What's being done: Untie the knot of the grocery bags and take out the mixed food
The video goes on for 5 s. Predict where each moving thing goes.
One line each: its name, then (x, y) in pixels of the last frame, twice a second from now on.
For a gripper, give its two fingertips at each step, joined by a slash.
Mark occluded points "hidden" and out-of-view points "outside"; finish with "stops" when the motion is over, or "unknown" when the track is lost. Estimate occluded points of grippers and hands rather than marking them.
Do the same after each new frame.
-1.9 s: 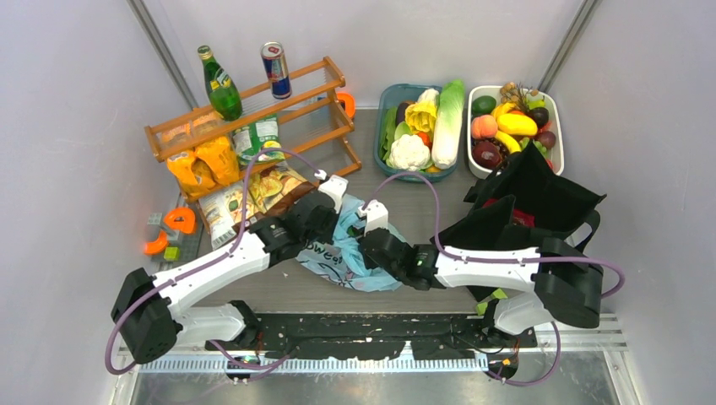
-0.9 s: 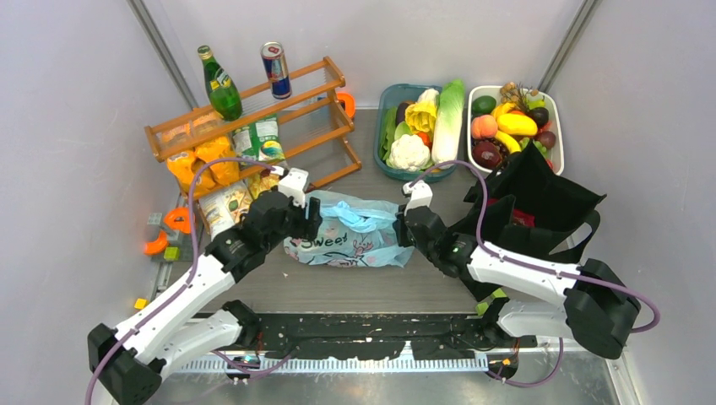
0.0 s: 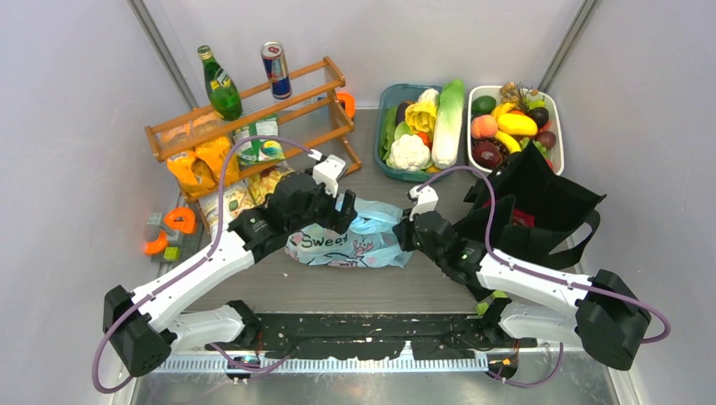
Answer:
robot's left gripper: (331, 197)/(356, 212) (325, 196)/(349, 206) (330, 201)/(349, 209) (336, 211)/(341, 213) (322, 205)/(323, 205) (312, 205)/(313, 205) (311, 196)/(312, 197) (314, 196)/(315, 197) (314, 197)/(315, 197) (302, 190)/(303, 191) (273, 184)/(299, 189)
robot's right gripper: (396, 228)/(397, 227) (395, 229)/(397, 228) (395, 229)/(396, 228) (395, 229)/(397, 228) (401, 221)/(402, 221) (395, 219)/(404, 216) (359, 256)/(376, 230) (342, 256)/(356, 228) (347, 223)/(354, 214) (382, 197)/(383, 197) (398, 201)/(399, 201)

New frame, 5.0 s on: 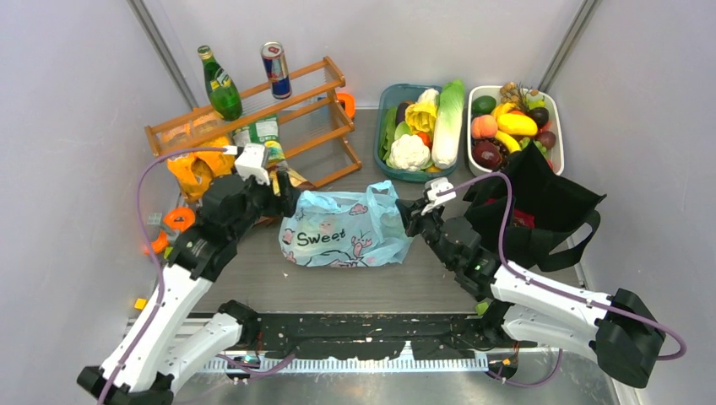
light blue plastic grocery bag: (343, 228) (344, 228) (345, 228) (346, 228) (344, 240) (351, 257) (351, 261) (349, 267) (347, 271) (349, 270) (354, 269)
robot's left gripper: (273, 184)/(299, 189) (322, 196)/(343, 218) (308, 175)/(332, 191) (301, 177)/(302, 177) (299, 200)/(300, 201) (329, 219)/(329, 220) (326, 227)/(327, 227) (317, 227)/(328, 244) (285, 177)/(318, 207) (332, 193)/(363, 214) (336, 213)/(361, 232)
robot's right gripper: (398, 201)/(399, 200) (393, 206)/(394, 205) (393, 208)/(394, 208) (407, 197)/(408, 196) (420, 154)/(422, 153) (401, 178)/(429, 173) (389, 212)/(414, 208) (364, 233)/(391, 230) (359, 226)/(390, 223) (389, 216)/(390, 216) (400, 212)/(402, 212)

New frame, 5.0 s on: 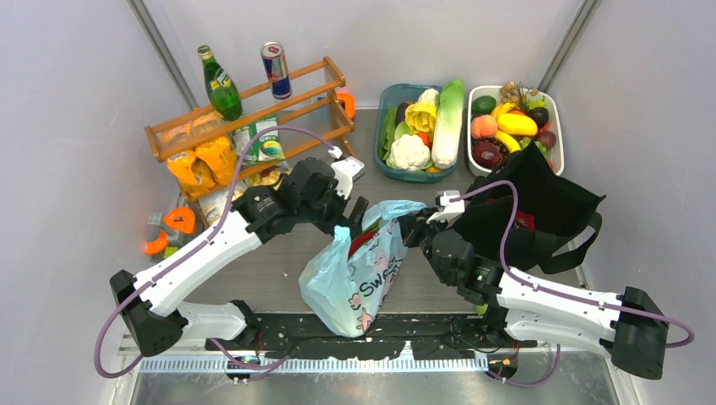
light blue plastic grocery bag: (354, 269) (354, 269) (354, 261) (365, 238) (360, 230) (359, 227) (358, 226) (354, 225) (353, 225) (348, 221) (345, 220)
long red chili pepper: (356, 247) (356, 247) (354, 244) (366, 217) (361, 214) (354, 215) (353, 214) (348, 210) stops
robot's left gripper: (336, 213)/(361, 232) (353, 225)/(366, 235) (343, 218)/(344, 218) (311, 191)/(311, 191) (309, 196)/(310, 196) (310, 197)/(311, 197) (310, 197)/(311, 197) (284, 191)/(285, 191) (273, 188)/(288, 192) (301, 159)/(328, 172) (325, 173)/(349, 186)
robot's right gripper: (401, 212)/(402, 212) (399, 213)/(400, 213) (402, 205)/(403, 205) (413, 183)/(414, 182) (411, 191)/(442, 182) (383, 203)/(412, 194) (361, 201)/(393, 196) (409, 193)/(433, 192) (420, 200)/(442, 198) (403, 196)/(431, 184) (395, 192)/(422, 179)

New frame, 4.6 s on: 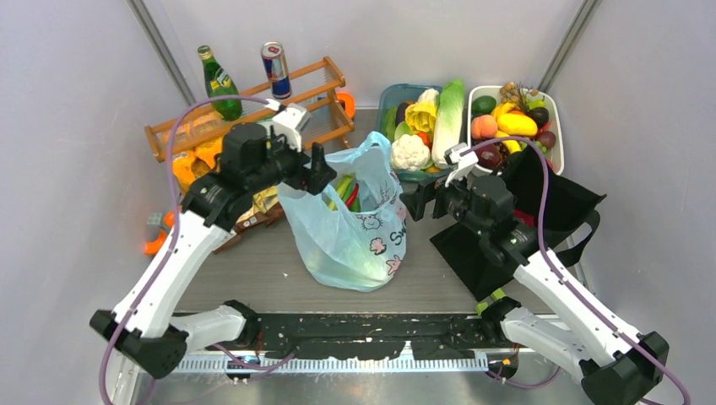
long red chili pepper: (349, 204) (348, 204) (347, 205) (345, 207) (343, 211) stops
robot's left gripper: (311, 159)/(336, 172) (325, 178)/(350, 190) (321, 204)/(344, 217) (332, 226)/(333, 227) (332, 227)/(332, 227) (332, 250)/(333, 251) (332, 250)/(333, 251) (326, 239)/(340, 254) (316, 189)/(344, 204) (302, 192)/(333, 203) (322, 202)/(323, 202)
robot's right gripper: (402, 195)/(430, 183) (393, 191)/(420, 177) (374, 206)/(397, 187) (366, 211)/(388, 193) (354, 211)/(366, 202) (343, 198)/(358, 192) (351, 196)/(370, 190) (380, 201)/(381, 201) (385, 211)/(386, 211) stops

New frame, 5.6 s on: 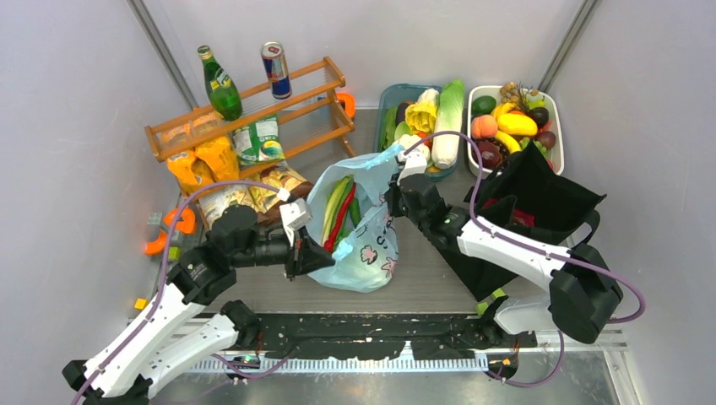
long red chili pepper: (340, 217) (338, 225) (336, 226) (334, 227) (333, 227) (333, 226) (331, 228) (332, 225) (334, 221) (339, 213) (346, 194)
robot's left gripper: (336, 259)/(336, 260) (327, 303)/(327, 304) (326, 302)/(326, 303) (323, 281)/(327, 305) (301, 211)/(332, 228) (310, 218)/(312, 218) (304, 215)/(305, 215) (300, 211)/(301, 211) (297, 211)/(298, 211) (295, 210)/(296, 211) (289, 208)/(290, 208)
robot's right gripper: (388, 194)/(389, 194) (382, 189)/(391, 187) (368, 206)/(383, 196) (332, 227)/(344, 218) (343, 252)/(361, 238) (347, 258)/(368, 242) (314, 230)/(339, 214) (322, 238)/(348, 224) (336, 232)/(340, 230) (337, 217)/(341, 214) (347, 230)/(350, 226)

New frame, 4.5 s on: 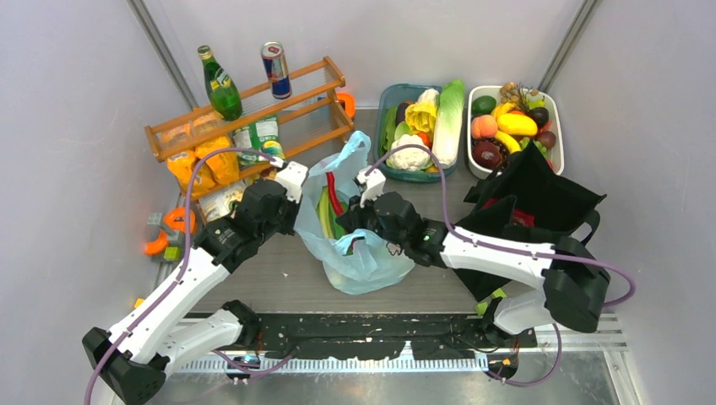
long red chili pepper: (339, 213) (347, 192) (355, 172) (383, 123) (404, 96) (397, 98) (390, 103) (387, 112) (385, 121) stops
robot's left gripper: (295, 210)/(296, 211) (288, 208)/(289, 208) (292, 209)/(293, 210) (281, 207)/(281, 208) (266, 203)/(267, 203) (269, 204)/(270, 204) (272, 204)/(273, 205) (274, 205)/(274, 205) (276, 205)/(277, 205) (281, 206)/(282, 206) (289, 206)/(290, 206)
robot's right gripper: (339, 218)/(343, 216) (348, 230)/(351, 226) (347, 191)/(351, 187) (370, 145)/(375, 142) (402, 110)/(408, 109) (393, 107)/(398, 107) (388, 99)/(393, 99) (384, 114)/(402, 114) (386, 113)/(418, 113) (385, 128)/(417, 118) (351, 210)/(364, 188)

